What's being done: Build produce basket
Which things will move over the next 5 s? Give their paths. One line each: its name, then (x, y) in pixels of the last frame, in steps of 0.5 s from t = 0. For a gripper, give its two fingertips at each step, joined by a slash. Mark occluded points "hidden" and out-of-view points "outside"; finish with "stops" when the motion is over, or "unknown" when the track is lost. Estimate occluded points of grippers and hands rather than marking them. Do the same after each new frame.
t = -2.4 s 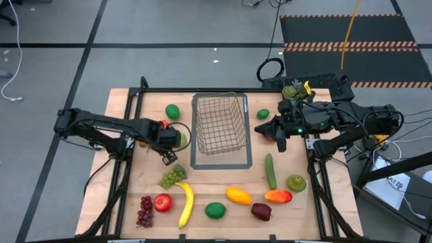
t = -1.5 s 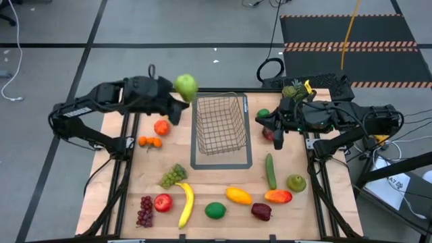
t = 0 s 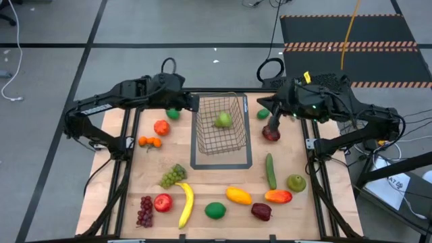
robot's left gripper: (197, 100)/(198, 100) (180, 108)/(183, 110) (179, 109)/(181, 110) (180, 105)/(183, 107) (179, 108)/(180, 109) (178, 114)/(178, 114) (180, 116)/(180, 116) (191, 114)/(191, 114) (196, 109)/(196, 109) (196, 108)/(197, 108) (186, 109)/(187, 109)
robot's right gripper: (257, 100)/(257, 100) (261, 113)/(261, 113) (259, 137)/(259, 137) (247, 153)/(247, 153) (244, 155)/(244, 155) (249, 157)/(249, 157) (255, 146)/(256, 146) (251, 142)/(251, 142) (248, 140)/(248, 140) (248, 143)/(249, 143) (251, 126)/(252, 126)

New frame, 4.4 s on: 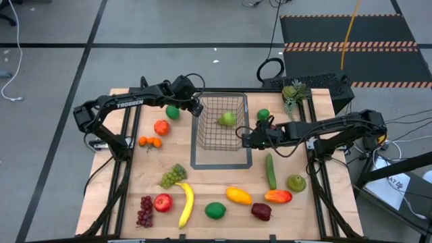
robot's left gripper: (197, 106)/(198, 107) (187, 111)/(188, 112) (183, 110)/(184, 111) (191, 122)/(192, 122) (197, 128)/(198, 128) (193, 126)/(193, 126) (186, 132)/(186, 133) (184, 147)/(184, 147) (183, 151)/(183, 152) stops
robot's right gripper: (248, 143)/(248, 143) (250, 132)/(250, 132) (252, 103)/(253, 103) (242, 101)/(243, 101) (250, 100)/(251, 100) (269, 123)/(269, 123) (286, 160)/(286, 160) (294, 173)/(300, 171) (298, 176)/(306, 171) (297, 179)/(303, 175) (299, 178)/(302, 176)

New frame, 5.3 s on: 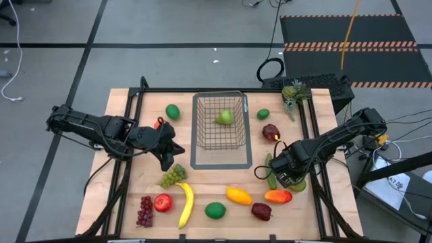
large green pear: (296, 183) (293, 184) (281, 180) (250, 157) (218, 134) (207, 105) (206, 99) (206, 99) (206, 100) (208, 106) (209, 109)
robot's right gripper: (299, 178)/(301, 177) (297, 178)/(298, 178) (291, 177)/(291, 177) (257, 168)/(258, 168) (231, 138)/(232, 138) (226, 104)/(226, 103) stops

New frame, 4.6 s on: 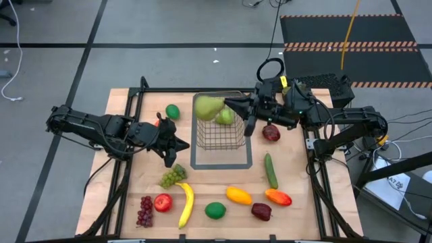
large green pear: (208, 107) (209, 109) (215, 116) (223, 117) (226, 118) (222, 130) (217, 134) (213, 136) stops
robot's left gripper: (190, 146)/(190, 146) (190, 146)/(190, 146) (190, 146)/(190, 146) (190, 145)/(190, 146) (190, 142)/(190, 143) (186, 144)/(187, 145) (165, 163)/(166, 164) (157, 199)/(158, 207) (160, 206)/(160, 215) (161, 198)/(162, 207) (161, 198)/(162, 206)
robot's right gripper: (225, 100)/(226, 100) (225, 103)/(226, 102) (227, 111)/(228, 111) (235, 109)/(236, 109) (235, 114)/(236, 113) (233, 115)/(236, 113) (232, 124)/(233, 122) (233, 133)/(235, 131) (233, 138)/(234, 136) stops

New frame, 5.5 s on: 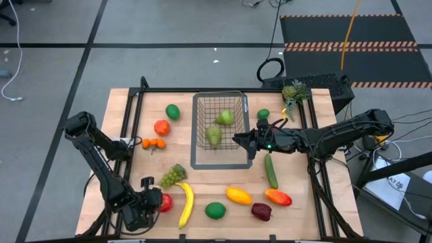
robot's left gripper: (161, 201)/(161, 207) (161, 200)/(161, 206) (161, 200)/(160, 206) (161, 202)/(161, 206) (163, 202)/(163, 207) (163, 201)/(163, 203) (162, 202)/(162, 202) (168, 195)/(168, 195) (158, 202)/(158, 208) (157, 206)/(157, 211) (158, 206)/(158, 211)

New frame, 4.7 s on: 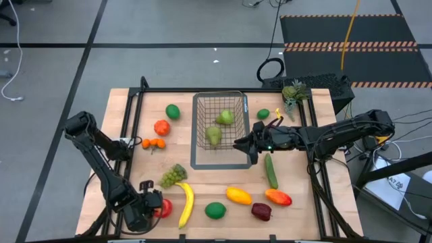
red apple: (163, 208) (163, 208) (163, 208) (164, 209) (165, 205) (167, 201) (172, 168) (166, 126) (164, 108) (165, 105) (167, 104)
robot's left gripper: (157, 207)/(157, 212) (158, 206)/(158, 211) (160, 206)/(159, 210) (162, 208)/(161, 213) (164, 206)/(164, 208) (165, 202)/(165, 203) (168, 167)/(168, 167) (159, 121)/(159, 121) (155, 105)/(155, 105) (156, 104)/(156, 104) (159, 101)/(159, 101)
robot's right gripper: (233, 145)/(234, 142) (233, 145)/(234, 142) (233, 145)/(234, 142) (233, 145)/(234, 142) (233, 144)/(234, 141) (233, 144)/(234, 141) (235, 142)/(236, 139) (248, 136)/(248, 132) (256, 129)/(257, 124) (260, 128)/(261, 122) (262, 128)/(263, 122)

